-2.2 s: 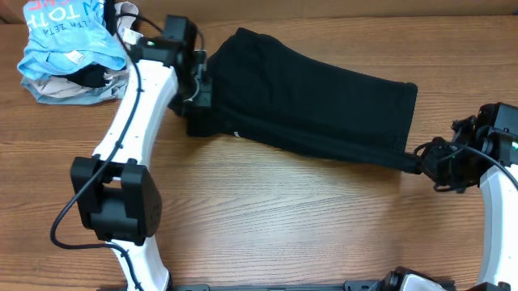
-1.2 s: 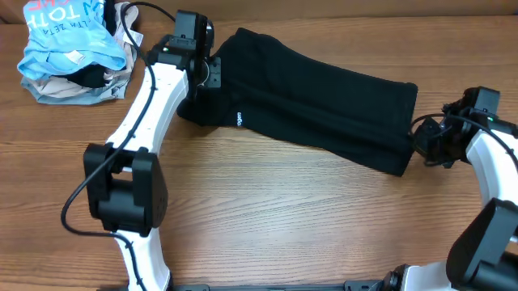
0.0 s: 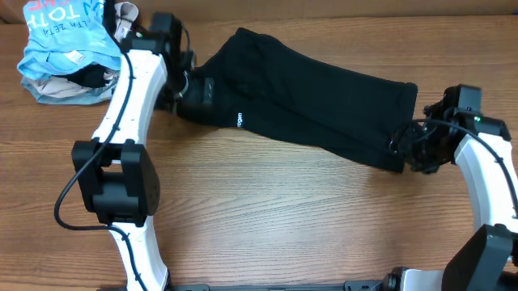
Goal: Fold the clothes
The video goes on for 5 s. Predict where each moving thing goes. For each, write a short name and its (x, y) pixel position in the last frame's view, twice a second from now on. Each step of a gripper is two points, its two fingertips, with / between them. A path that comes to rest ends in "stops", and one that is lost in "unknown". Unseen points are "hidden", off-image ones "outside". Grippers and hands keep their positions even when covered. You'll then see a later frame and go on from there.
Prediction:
black T-shirt: (298, 102) (298, 102) (296, 104) (287, 110) (279, 114) (275, 116) (274, 116) (273, 116) (272, 117) (273, 124) (270, 137)
robot's left gripper: (175, 108)/(212, 105) (181, 119)/(215, 117) (184, 124)/(203, 124) (173, 146)/(178, 147) (166, 175)/(171, 175) (159, 181)/(164, 181) (148, 106)/(189, 104) (182, 137)/(211, 137) (180, 134)/(208, 135) (176, 151)/(205, 151) (169, 182)/(198, 181)
robot's right gripper: (386, 145)/(405, 158) (380, 152)/(398, 164) (387, 156)/(399, 164) (387, 165)/(397, 172) (379, 178)/(390, 185) (380, 173)/(393, 181) (385, 134)/(408, 144) (360, 140)/(379, 146) (351, 154)/(367, 159) (352, 163)/(371, 171) (358, 191)/(378, 201)

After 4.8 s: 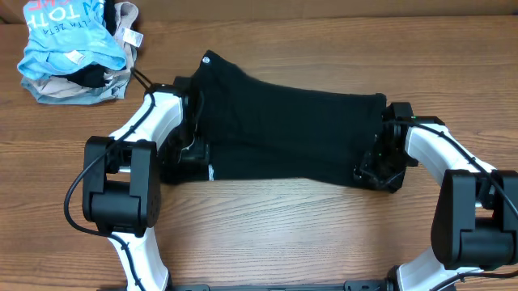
black T-shirt: (274, 133) (265, 143) (259, 145) stops
robot's left gripper: (173, 166)/(202, 166) (166, 186)/(196, 186) (170, 102)/(210, 105) (184, 61)/(219, 67) (186, 70)/(218, 74) (191, 71)/(208, 74) (199, 75)/(201, 76) (194, 58)/(194, 58) (200, 66)/(200, 66) (199, 74)/(199, 74) (197, 80)/(197, 80)
robot's right gripper: (356, 180)/(375, 189) (362, 187)/(384, 198) (370, 139)/(395, 147) (370, 136)/(394, 142) (370, 138)/(394, 145) (371, 135)/(393, 141) (374, 125)/(396, 131) (369, 92)/(389, 96) (359, 98)/(378, 101) (362, 100)/(371, 102) (364, 108)/(370, 109)

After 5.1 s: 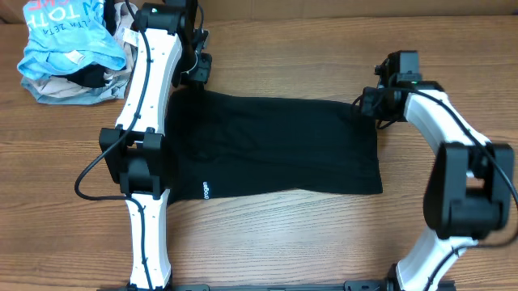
black T-shirt: (257, 145) (257, 150) (257, 155) (258, 161) (258, 162) (258, 162) (264, 162) (284, 161) (270, 161) (262, 161) (262, 161)
robot's left gripper: (196, 84)/(196, 84) (192, 101)/(193, 101) (193, 108)/(193, 108) (188, 136)/(188, 136) (175, 174)/(205, 177) (163, 141)/(202, 144) (153, 74)/(196, 76) (153, 68)/(197, 70) (150, 65)/(194, 66) (150, 64)/(194, 66) (164, 107)/(204, 108)
robot's right gripper: (365, 108)/(371, 109) (371, 121)/(372, 121) (372, 133)/(372, 134) (370, 137)/(371, 138) (369, 149)/(387, 156) (357, 158)/(384, 167) (366, 167)/(370, 168) (406, 149)/(406, 150) (337, 144)/(339, 144) (284, 155)/(299, 154) (309, 139)/(337, 142)

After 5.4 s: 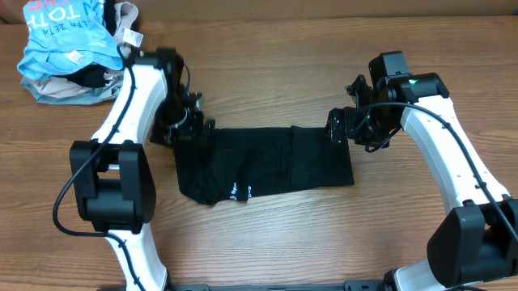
black T-shirt: (261, 162) (261, 161) (261, 161) (257, 157) (240, 150) (259, 150) (279, 155) (286, 158) (295, 159) stops
robot's left gripper: (176, 149)/(211, 149) (170, 171)/(204, 169) (192, 171)/(194, 171) (188, 148)/(188, 148) (193, 131)/(193, 131) (241, 125)/(241, 125) (292, 131)/(293, 132) (306, 137)/(306, 137) (321, 150)/(351, 161) (263, 78)/(301, 78) (211, 69)/(248, 63)
robot's right gripper: (325, 138)/(356, 141) (325, 136)/(357, 140) (329, 134)/(353, 137) (330, 143)/(333, 144) (306, 161)/(306, 161) (304, 172)/(304, 172) (304, 168)/(304, 168) (389, 110)/(389, 111) (400, 118)/(407, 126) (392, 124)/(401, 133) (303, 143)/(319, 150)

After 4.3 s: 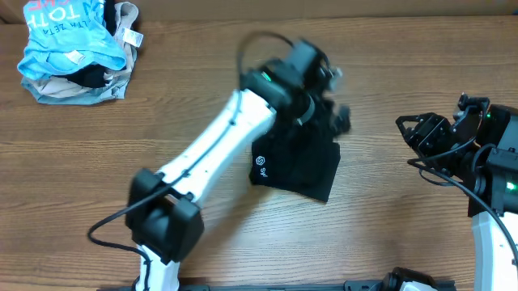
black T-shirt: (295, 155) (295, 155) (295, 155) (295, 155) (295, 155) (297, 156) (302, 160) (305, 162) (305, 161) (306, 161) (310, 161)
robot's left gripper: (309, 113)/(345, 121) (216, 68)/(253, 61) (207, 71)/(245, 67) (199, 72)/(238, 70) (196, 71)/(236, 70) (194, 71)/(234, 70) (190, 70)/(230, 70) (189, 70)/(230, 70) (190, 71)/(230, 71) (189, 70)/(230, 70) (211, 88)/(248, 92)
robot's right gripper: (398, 121)/(406, 131) (333, 126)/(347, 134) (301, 154)/(311, 158) (308, 158)/(310, 159) (288, 163)/(306, 167) (314, 179)/(314, 179) (342, 189)/(342, 189) (340, 187)/(358, 192) (331, 139)/(351, 145) (352, 142)/(353, 142) (357, 136)/(386, 150)

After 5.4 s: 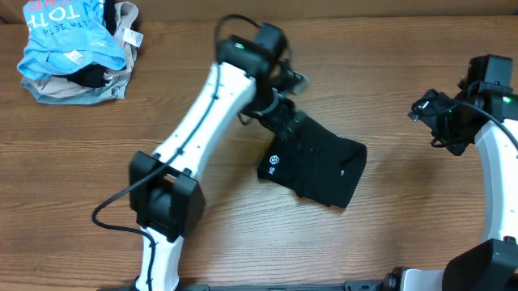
black T-shirt: (313, 161) (312, 161) (305, 154) (296, 134) (296, 134) (295, 132) (283, 119) (248, 88) (213, 57) (162, 35) (88, 24)
robot's left gripper: (269, 119)/(300, 137) (275, 160)/(299, 187) (255, 146)/(278, 173) (243, 97)/(267, 126) (297, 134)/(316, 167) (301, 140)/(318, 172) (286, 128)/(297, 145) (265, 116)/(266, 117) (225, 58)/(227, 60) (119, 0)/(122, 1) (5, 10)/(8, 10)

